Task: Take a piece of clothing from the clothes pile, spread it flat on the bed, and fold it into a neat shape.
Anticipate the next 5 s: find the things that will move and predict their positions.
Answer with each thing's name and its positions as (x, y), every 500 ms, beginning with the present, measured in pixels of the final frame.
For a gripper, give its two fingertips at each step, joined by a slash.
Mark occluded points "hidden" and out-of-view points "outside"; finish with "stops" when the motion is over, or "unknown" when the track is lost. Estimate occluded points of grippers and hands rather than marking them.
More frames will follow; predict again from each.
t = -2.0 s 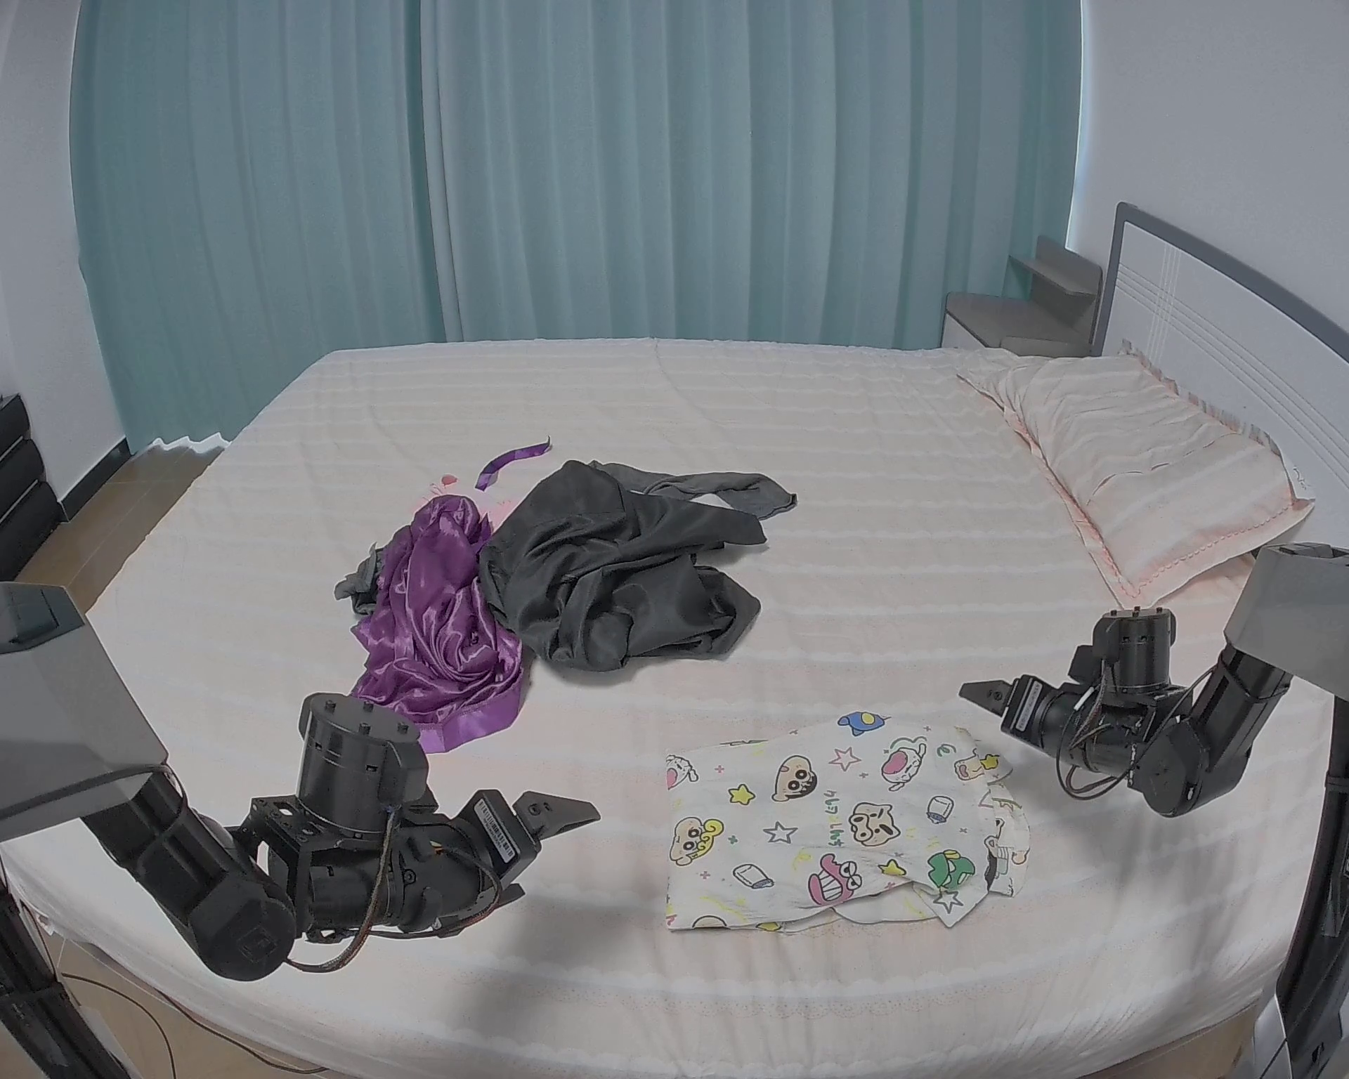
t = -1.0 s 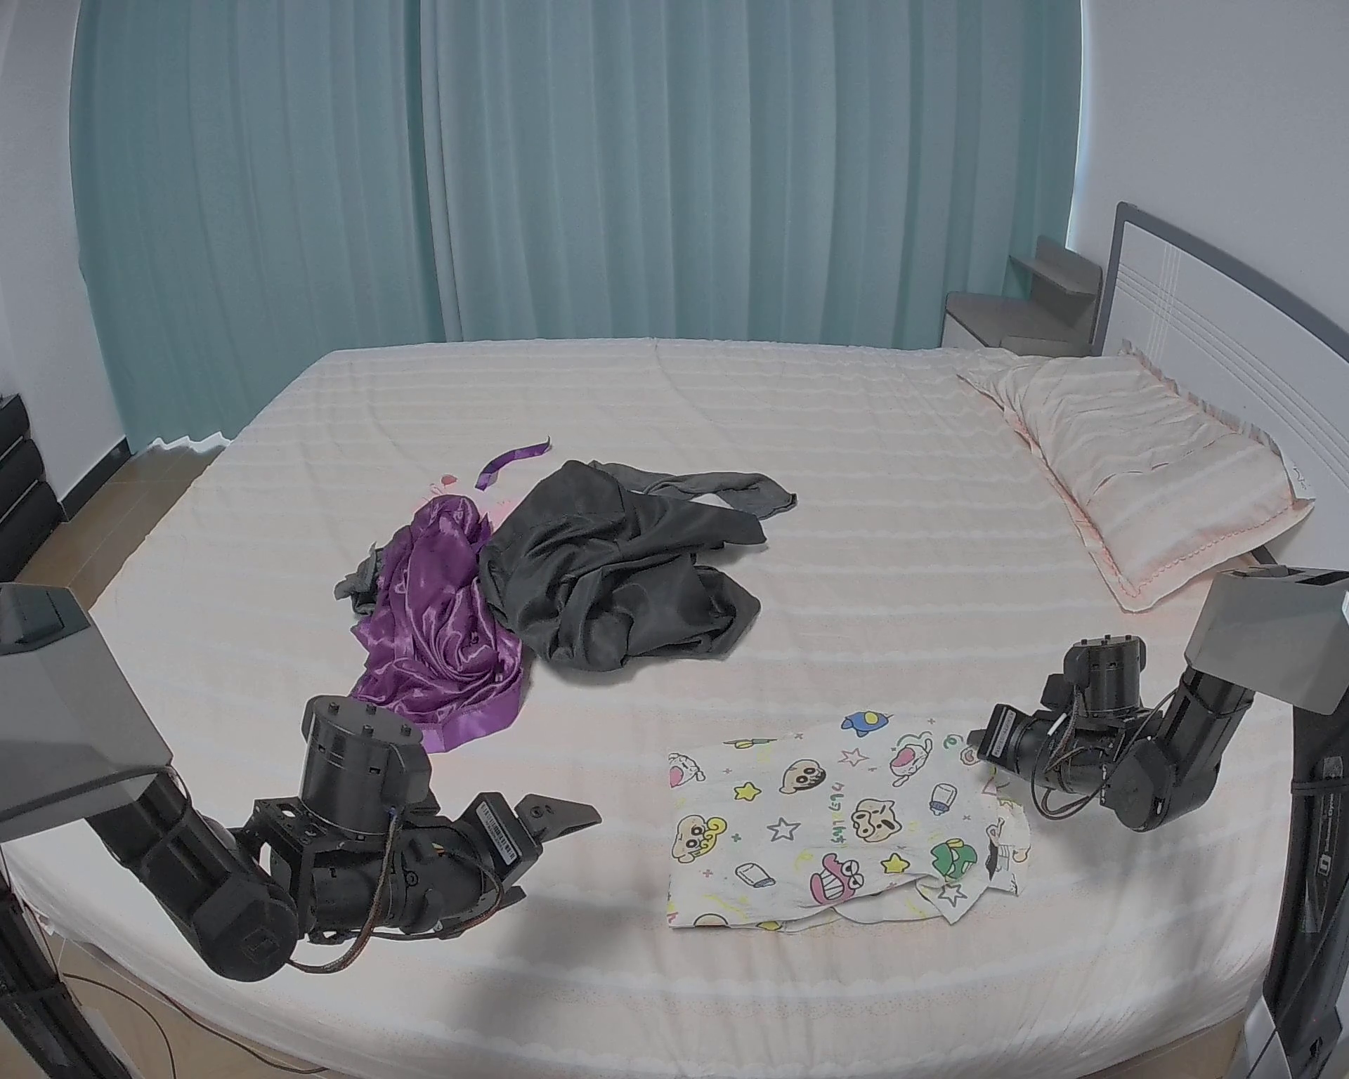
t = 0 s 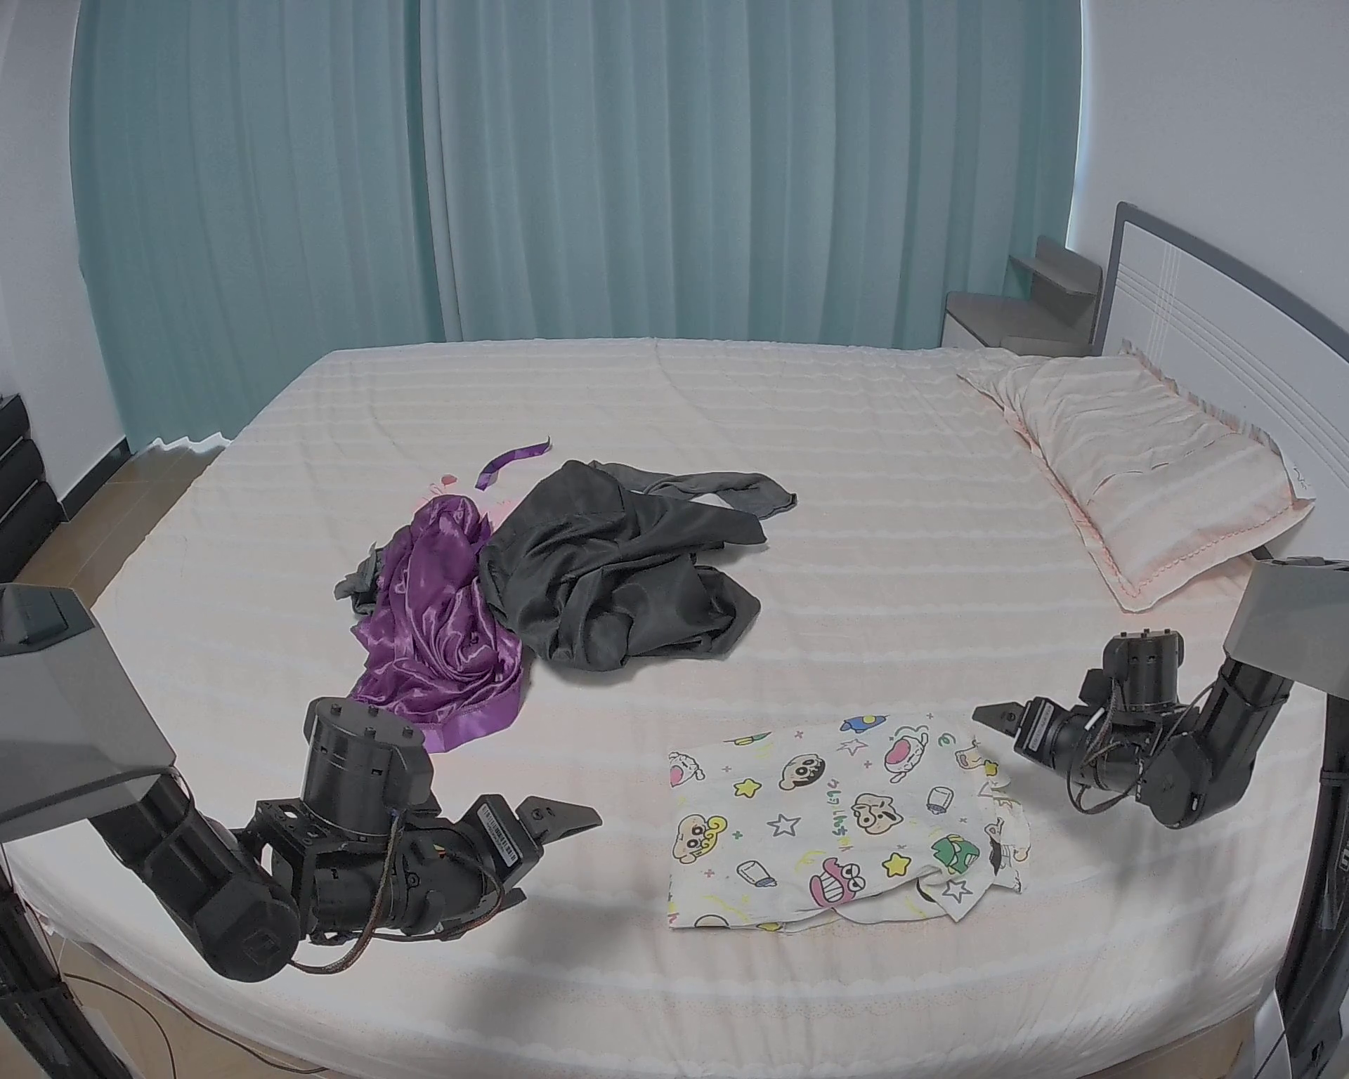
robot's right gripper: (978, 714)/(1038, 749) (974, 797)/(1034, 829) (936, 899)/(1002, 913) (921, 900)/(990, 904) (956, 897)/(959, 897) (997, 887)/(1000, 887) (993, 889)/(1013, 889) (971, 885)/(1040, 888) (946, 903)/(1018, 902) (971, 888)/(987, 889) (1002, 889)/(1005, 889)

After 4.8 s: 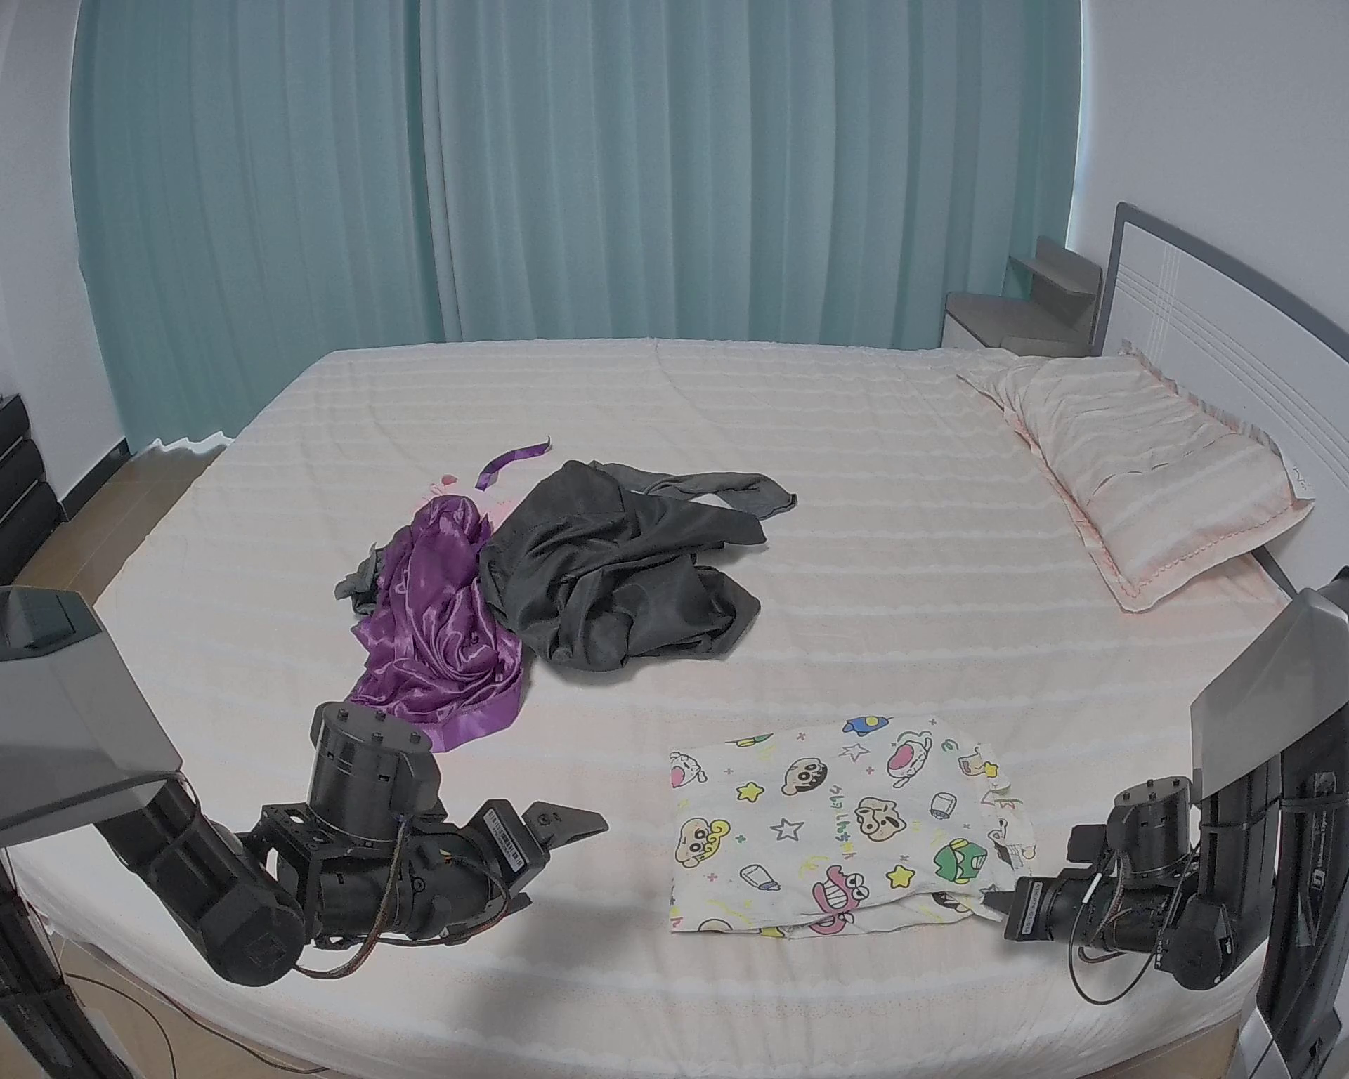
white cartoon-print shirt: (847, 832) (851, 832) (854, 832) (856, 832) (836, 836) (795, 844) (785, 847) (780, 847) (780, 849) (775, 856) (769, 863)
robot's left gripper: (527, 895)/(601, 825) (527, 896)/(601, 826) (527, 896)/(601, 826) (535, 897)/(609, 828) (550, 902)/(626, 834) (552, 882)/(628, 816) (565, 853)/(650, 811) (600, 843)/(685, 809) (638, 841)/(646, 838) (624, 850)/(632, 847) (602, 857)/(610, 854)
robot's right gripper: (989, 898)/(992, 898) (1018, 902)/(1021, 902) (1031, 907)/(1034, 906) (1003, 874)/(1077, 863) (1004, 827)/(1070, 833) (984, 809)/(1047, 824) (900, 822)/(966, 829) (861, 831)/(924, 838) (884, 839)/(888, 839) stops

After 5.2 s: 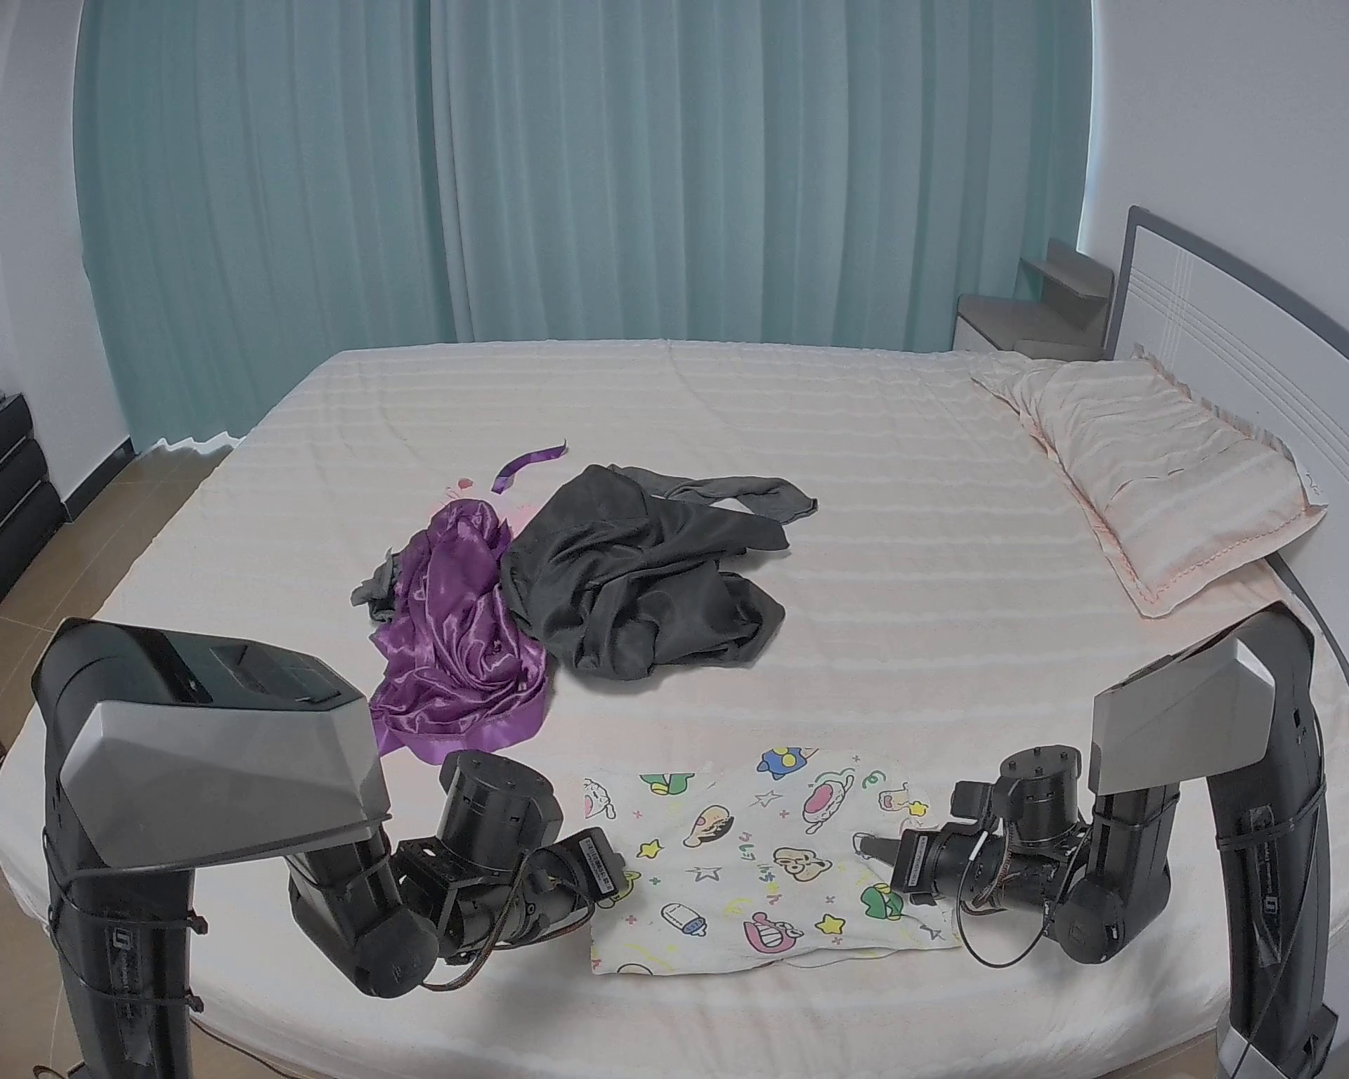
robot's left gripper: (598, 861)/(606, 857) (593, 864)/(600, 860) (586, 867)/(601, 860) (559, 864)/(636, 812) (556, 854)/(627, 798) (556, 854)/(627, 797) (550, 848)/(620, 791) (461, 737)/(529, 671) (255, 649)/(332, 586) (69, 682)/(147, 645) outside/(27, 821)
robot's right gripper: (877, 839)/(881, 839) (874, 838)/(879, 838) (886, 842)/(896, 843) (881, 846)/(949, 851) (927, 924)/(945, 922) (949, 940)/(952, 940) (941, 893)/(1013, 890) (1040, 751)/(1106, 763) (1155, 716)/(1215, 723) (1237, 843)/(1297, 812) (1278, 898)/outside

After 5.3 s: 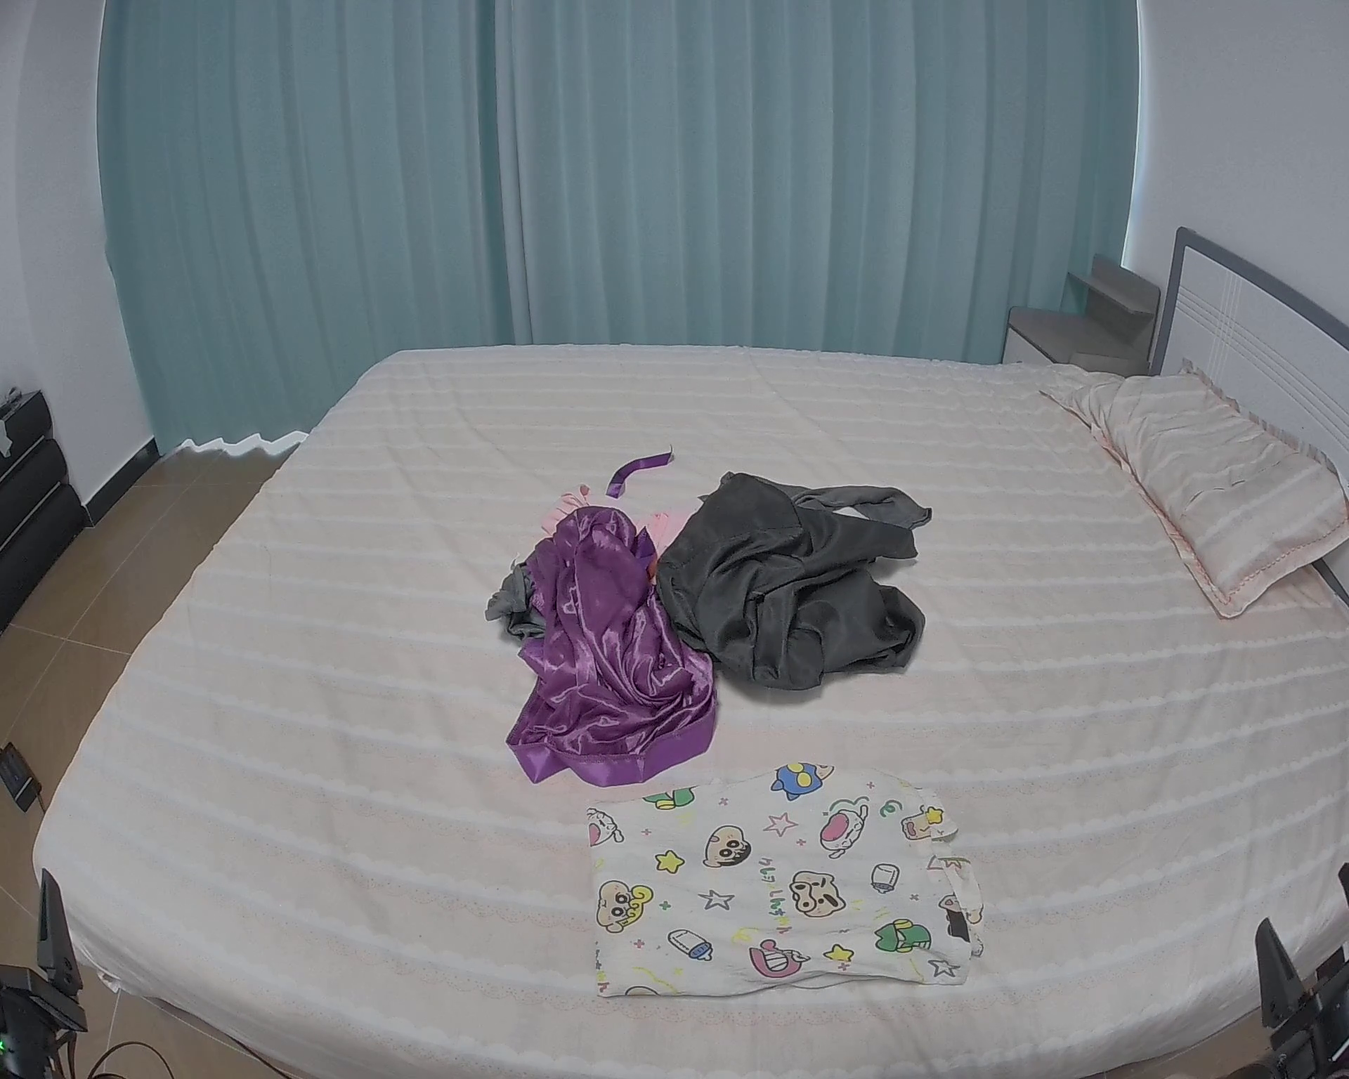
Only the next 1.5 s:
robot's left gripper: outside/(48, 874) (54, 893)/(149, 942) stops

